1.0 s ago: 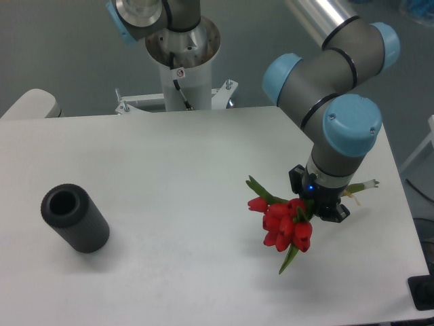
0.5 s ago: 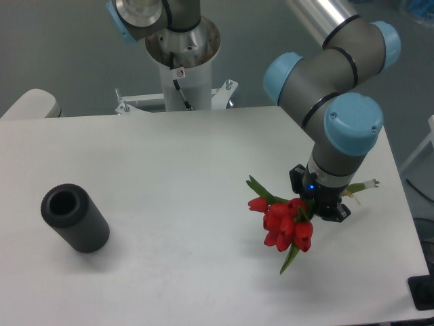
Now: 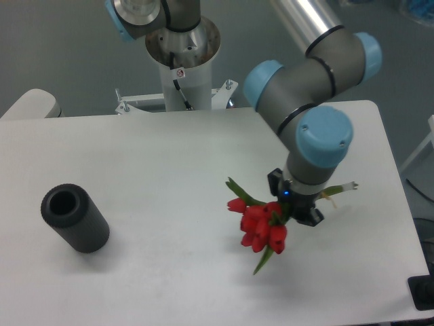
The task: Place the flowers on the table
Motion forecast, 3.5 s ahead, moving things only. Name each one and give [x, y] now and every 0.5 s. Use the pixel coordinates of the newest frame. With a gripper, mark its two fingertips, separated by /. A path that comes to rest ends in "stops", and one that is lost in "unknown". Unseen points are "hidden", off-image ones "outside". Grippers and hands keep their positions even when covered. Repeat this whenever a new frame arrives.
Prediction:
red tulip bouquet: [276, 217] [248, 214] [220, 211] [208, 212] [209, 217] stops
gripper: [285, 214]/[285, 214] [252, 210]/[252, 210] [220, 207]/[220, 207] [224, 210]/[210, 194] [234, 215]/[210, 187] [273, 216]/[244, 190] [308, 229]/[279, 201] [325, 223]/[296, 194]

